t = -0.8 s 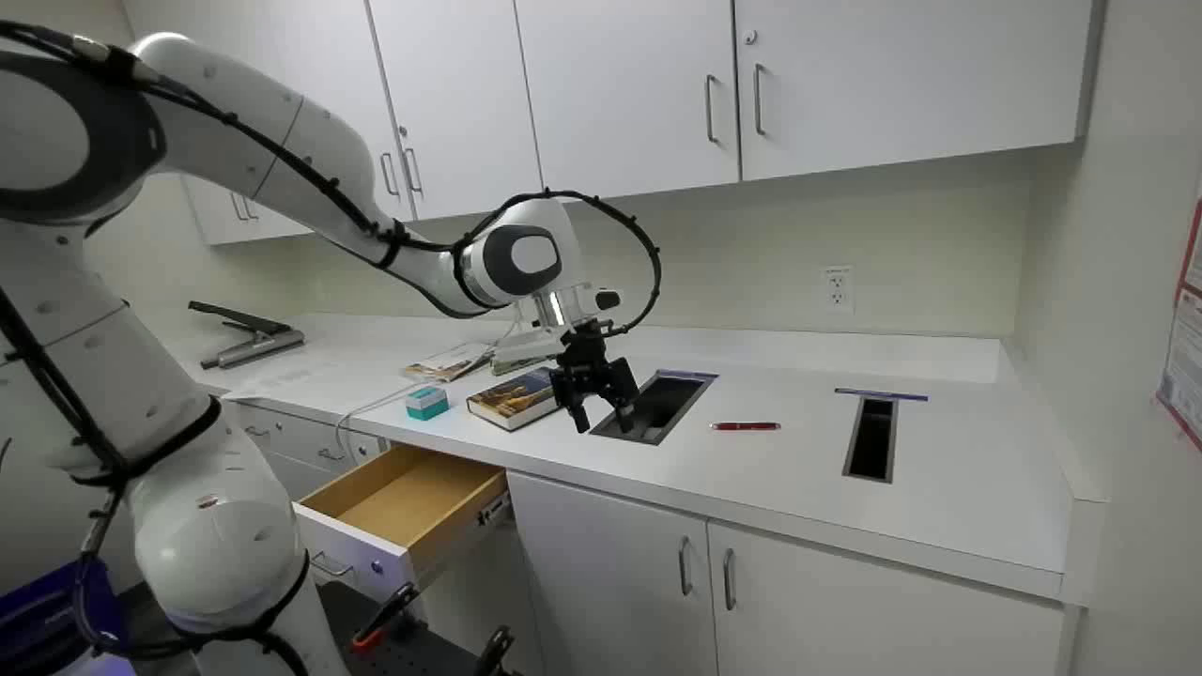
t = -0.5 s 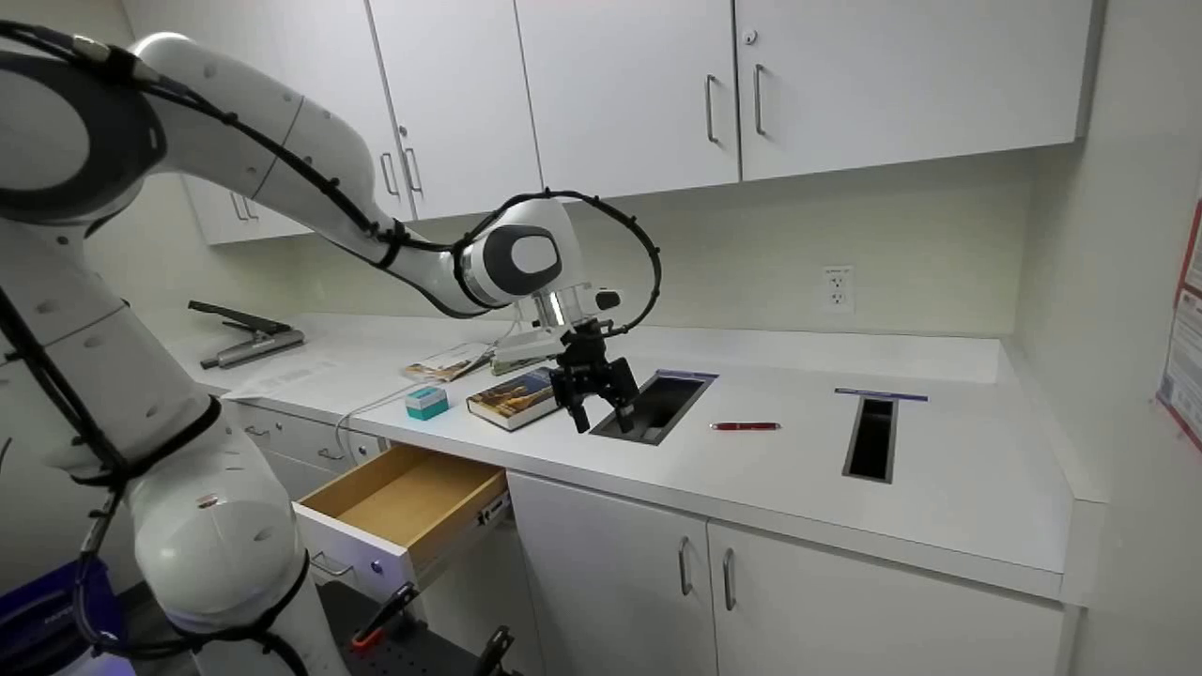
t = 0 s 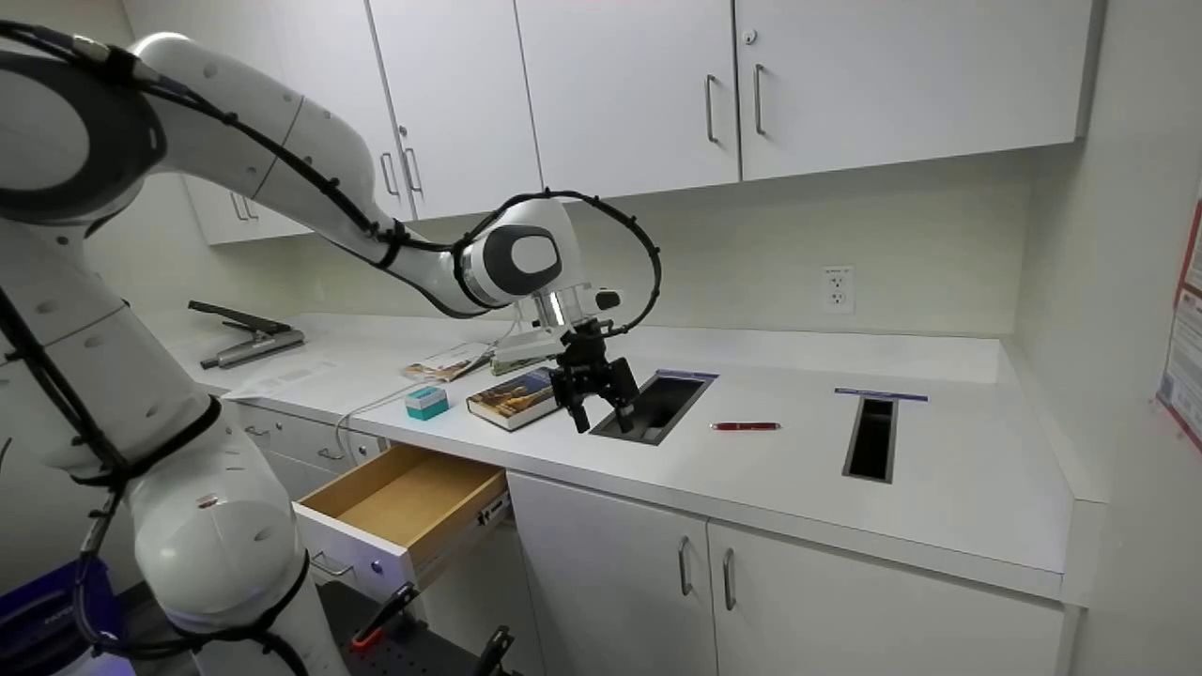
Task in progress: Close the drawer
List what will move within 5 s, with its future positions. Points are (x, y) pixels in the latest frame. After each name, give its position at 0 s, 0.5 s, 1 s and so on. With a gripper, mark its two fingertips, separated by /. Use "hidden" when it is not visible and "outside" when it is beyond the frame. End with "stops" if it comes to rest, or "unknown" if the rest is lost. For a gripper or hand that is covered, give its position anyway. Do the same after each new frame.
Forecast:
gripper: (628, 430)/(586, 431) (606, 427)/(562, 431) (515, 432)/(467, 441) (479, 436)/(429, 448) (437, 426)/(387, 439) (340, 435)/(288, 456) (318, 446)/(267, 469) (297, 454)/(252, 488) (276, 478)/(253, 501) (275, 520)/(274, 520) (287, 536)/(286, 537)

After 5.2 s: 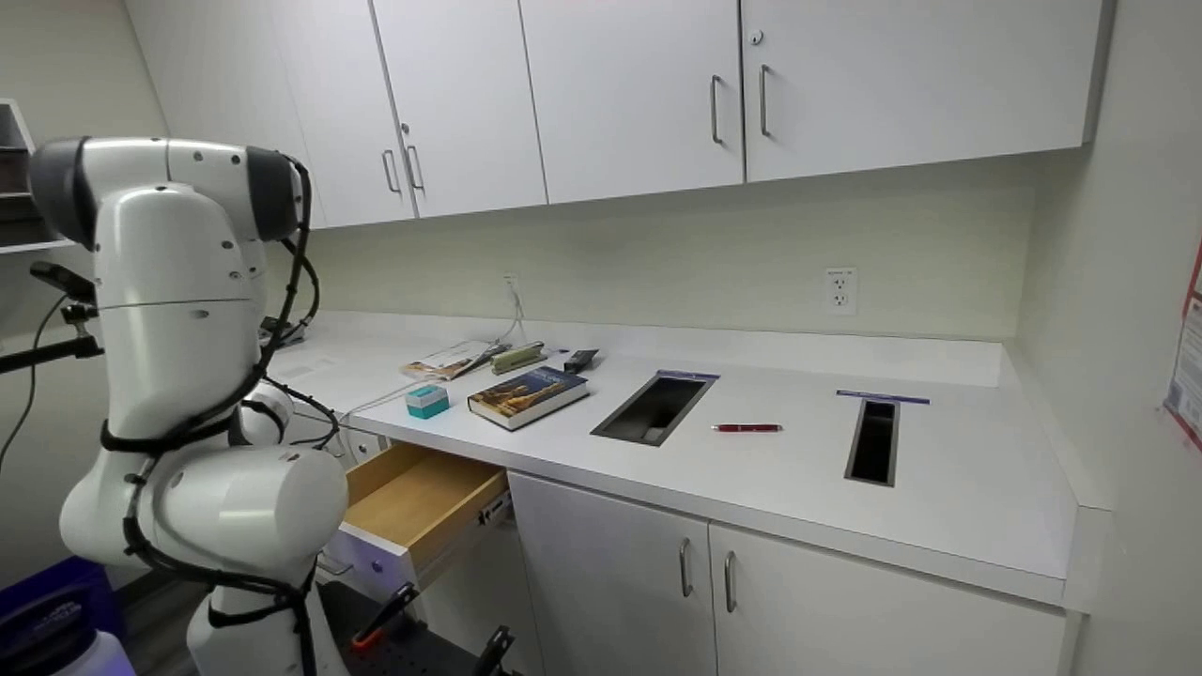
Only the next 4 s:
wooden drawer with white front: (406, 518) (413, 515) (428, 505) (442, 496) (451, 490) (460, 483) (468, 477) stops
gripper: (299, 534)/(299, 534) (320, 532)/(320, 532) (346, 508)/(346, 508) (371, 480)/(371, 480) (384, 478)/(384, 479) (406, 463)/(406, 463) (416, 448)/(416, 449) (398, 415)/(398, 415) (378, 373)/(378, 373)

